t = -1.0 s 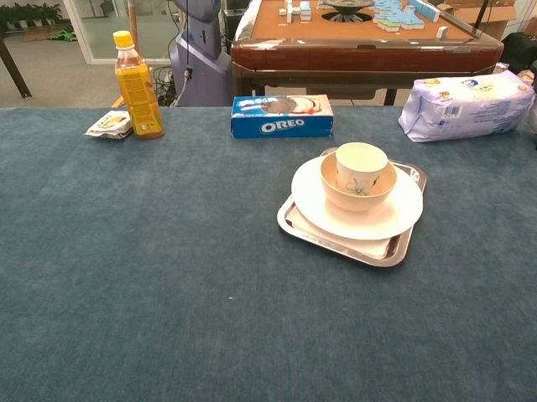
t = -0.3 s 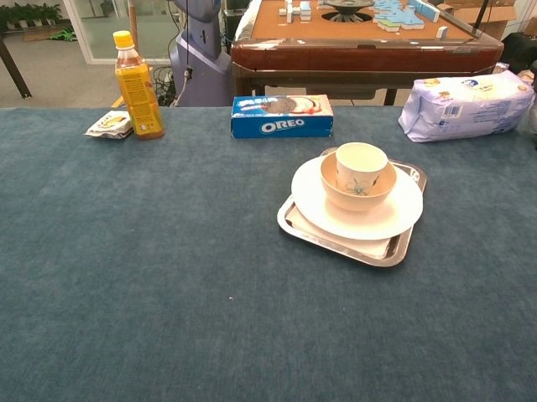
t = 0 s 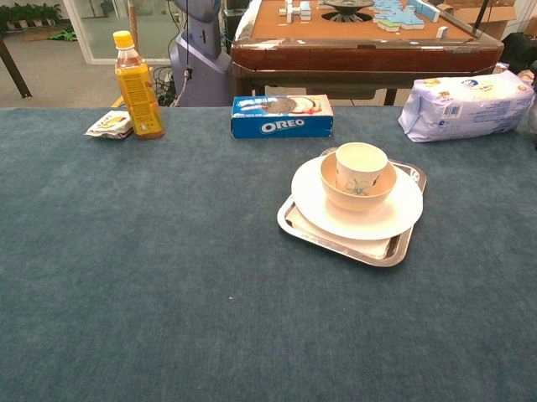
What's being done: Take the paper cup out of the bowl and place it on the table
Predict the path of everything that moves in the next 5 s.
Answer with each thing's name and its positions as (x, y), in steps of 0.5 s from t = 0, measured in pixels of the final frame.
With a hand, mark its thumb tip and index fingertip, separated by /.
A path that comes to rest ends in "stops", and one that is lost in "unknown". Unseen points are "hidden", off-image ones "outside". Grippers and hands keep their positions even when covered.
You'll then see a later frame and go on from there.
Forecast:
white paper cup with flower print: (359, 173) (359, 173) (359, 173) (359, 173) (359, 173) (359, 173) (359, 173) (360, 170) (362, 163) (358, 158) (348, 162)
five-fingered robot hand: outside (490, 168)/(494, 137) (421, 149)/(422, 136) (401, 171)/(393, 144) (388, 177)/(382, 153) (372, 181)/(367, 160) (364, 177)/(364, 165) (363, 175)/(369, 166) (360, 170)/(371, 163) (353, 160)/(365, 153) (338, 151)/(354, 142)

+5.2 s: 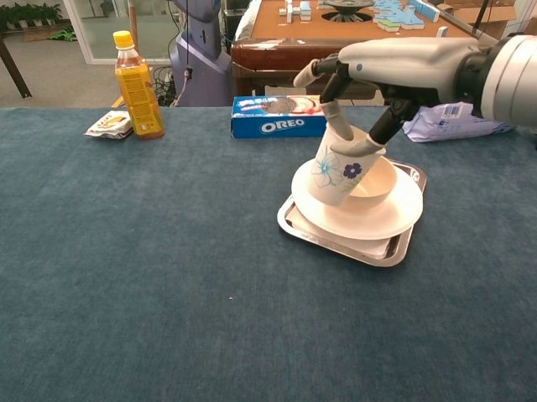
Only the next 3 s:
white paper cup with flower print: (344, 163) (341, 221) (349, 255) (349, 264) (352, 266) (347, 274) (347, 274)
five-fingered robot hand: (332, 147)/(349, 138) (331, 205)/(349, 194) (339, 245)/(355, 234) (340, 257)/(355, 245) (359, 257)/(368, 234) (419, 206)/(435, 182) outside

